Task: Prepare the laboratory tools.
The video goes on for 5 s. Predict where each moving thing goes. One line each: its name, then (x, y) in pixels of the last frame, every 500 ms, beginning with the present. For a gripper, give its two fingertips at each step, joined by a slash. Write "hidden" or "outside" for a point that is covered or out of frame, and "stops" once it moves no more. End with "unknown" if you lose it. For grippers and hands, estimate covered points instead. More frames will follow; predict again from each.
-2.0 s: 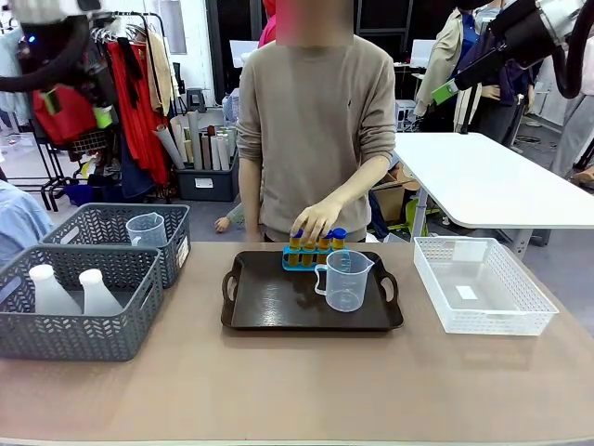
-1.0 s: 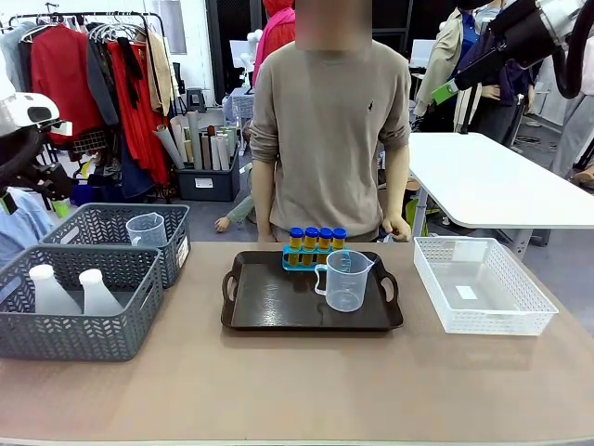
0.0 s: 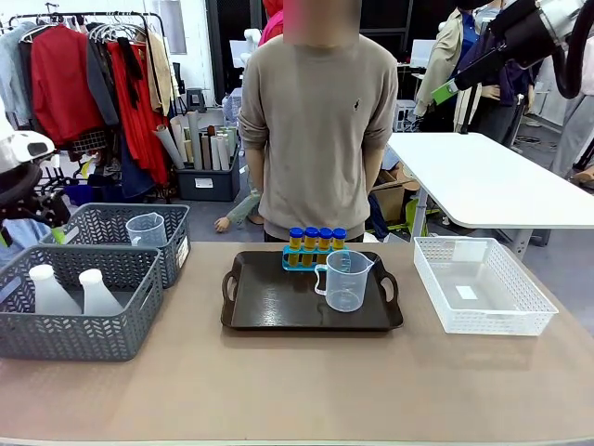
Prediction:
white conical flask: (54, 301) (54, 301) (54, 301) (54, 301) (53, 301) (47, 287) (36, 251) (32, 209) (38, 177) (46, 162) (66, 122)
robot's left gripper: (56, 240)/(8, 242) (54, 266)/(6, 271) (56, 278)/(9, 281) (55, 283)/(12, 286) (46, 287)/(25, 288) (46, 286)/(26, 287) (35, 255)/(13, 257) (25, 180)/(2, 181) (29, 152)/(6, 152) (31, 155)/(9, 155) (48, 94)/(27, 91)

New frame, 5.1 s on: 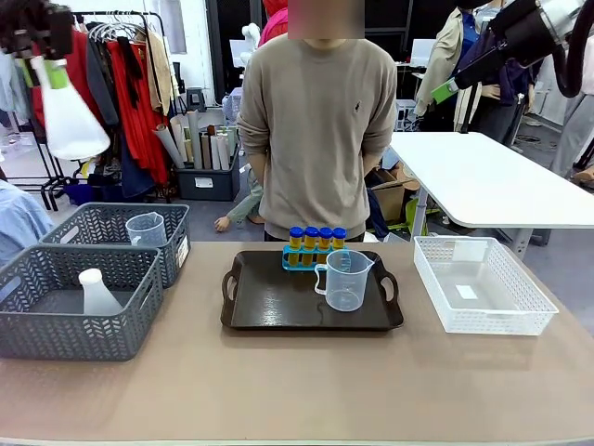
white conical flask: (71, 114) (130, 133) (190, 152) (200, 156) (213, 165) (239, 210) (253, 245) (263, 253) (272, 261) (276, 265) (281, 269)
robot's left gripper: (60, 88)/(41, 85) (122, 104)/(109, 99) (177, 126)/(169, 119) (185, 130)/(177, 123) (203, 141)/(196, 135) (226, 194)/(224, 188) (251, 236)/(251, 230) (263, 246)/(261, 240) (269, 244)/(266, 237) (283, 257)/(278, 248) (285, 260)/(279, 251)

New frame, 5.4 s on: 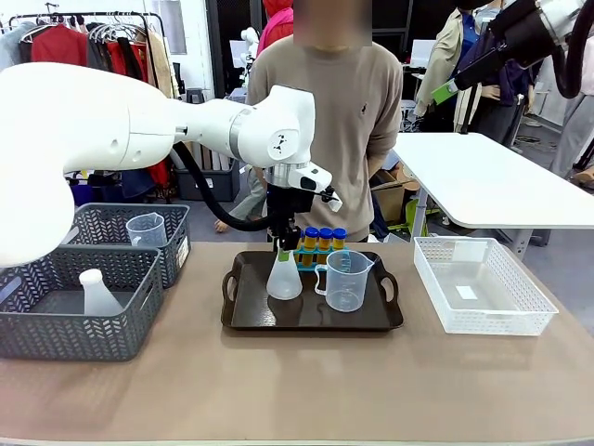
robot's left gripper: (284, 261)/(279, 252) (281, 264)/(276, 255) (281, 263)/(274, 251) (281, 257)/(268, 239) (280, 251)/(267, 234) (282, 252)/(268, 234) (275, 227)/(260, 212) (258, 182)/(241, 172) (238, 127)/(218, 123) (215, 100)/(194, 98) (206, 96)/(186, 93)

